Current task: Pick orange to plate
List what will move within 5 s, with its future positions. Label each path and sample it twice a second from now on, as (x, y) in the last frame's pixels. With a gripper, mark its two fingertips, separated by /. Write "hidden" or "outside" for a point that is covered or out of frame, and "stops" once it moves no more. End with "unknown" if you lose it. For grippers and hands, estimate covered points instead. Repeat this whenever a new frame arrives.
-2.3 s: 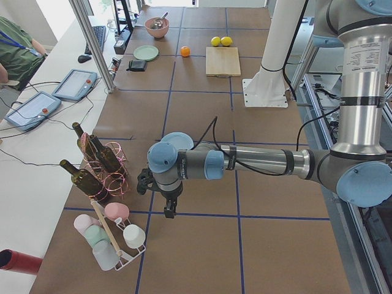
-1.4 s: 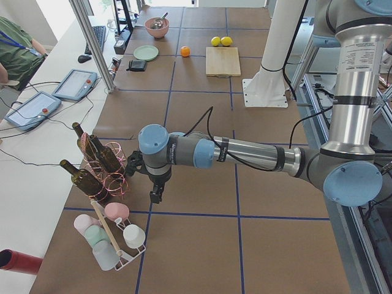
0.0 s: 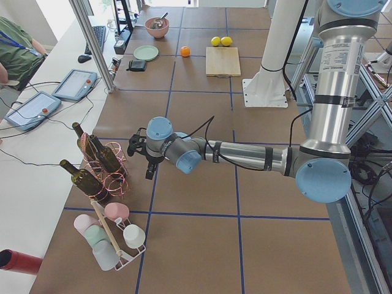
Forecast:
light blue plate: (176, 146) (176, 146) (176, 146) (176, 147) (176, 147) (175, 146) (173, 136) (170, 126) (170, 116) (177, 103) (184, 89)
robot's left gripper: (150, 176)/(156, 159) (162, 171)/(165, 155) (170, 168)/(173, 153) (175, 168)/(178, 153) (176, 168)/(178, 154) (176, 164)/(177, 159) (177, 157)/(177, 157) (172, 143)/(172, 142) (165, 110)/(165, 110) (179, 97)/(179, 96) (186, 100)/(186, 99)

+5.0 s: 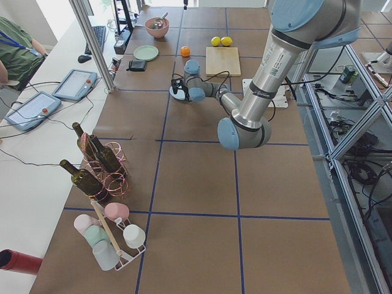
orange fruit: (185, 51) (185, 51) (185, 51) (185, 51) (185, 51) (185, 51) (185, 51) (185, 51) (184, 51) (185, 55) (187, 60)
robot's left gripper: (186, 100)/(186, 99) (186, 99)/(186, 98) (183, 103)/(181, 92) (176, 106)/(176, 93) (172, 107)/(173, 94) (170, 108)/(171, 95) (170, 108)/(171, 95) (170, 109)/(171, 96) (166, 110)/(168, 97) (159, 121)/(164, 108) (155, 136)/(162, 123)
robot's right gripper: (185, 10)/(187, 6) (184, 15)/(186, 11) (182, 24)/(184, 19) (183, 38)/(184, 32) (184, 47)/(184, 40) (186, 52)/(186, 45) (186, 55)/(185, 47) (185, 55)/(185, 48) (184, 55)/(184, 49) (181, 53)/(181, 48) (183, 58)/(183, 53)

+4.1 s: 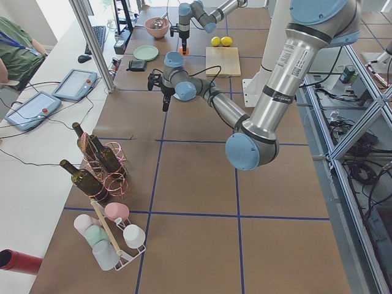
orange fruit: (184, 51) (186, 56) (188, 62) (187, 70) (186, 79) (184, 88) stops
robot's left gripper: (163, 112)/(166, 99) (157, 126)/(164, 113) (155, 140)/(162, 127) (153, 150)/(160, 136) (153, 160)/(158, 146) (152, 166)/(156, 150) (152, 171)/(158, 156) (152, 181)/(160, 164) (164, 201)/(172, 181) (164, 214)/(170, 192) (164, 214)/(169, 193)
robot's right gripper: (184, 54)/(183, 48) (181, 54)/(181, 48) (185, 62)/(185, 57) (188, 75)/(187, 69) (183, 87)/(183, 81) (184, 91)/(183, 84) (183, 86)/(182, 77) (181, 59)/(180, 51) (177, 33)/(176, 27) (178, 19)/(177, 13) (184, 8)/(182, 3)

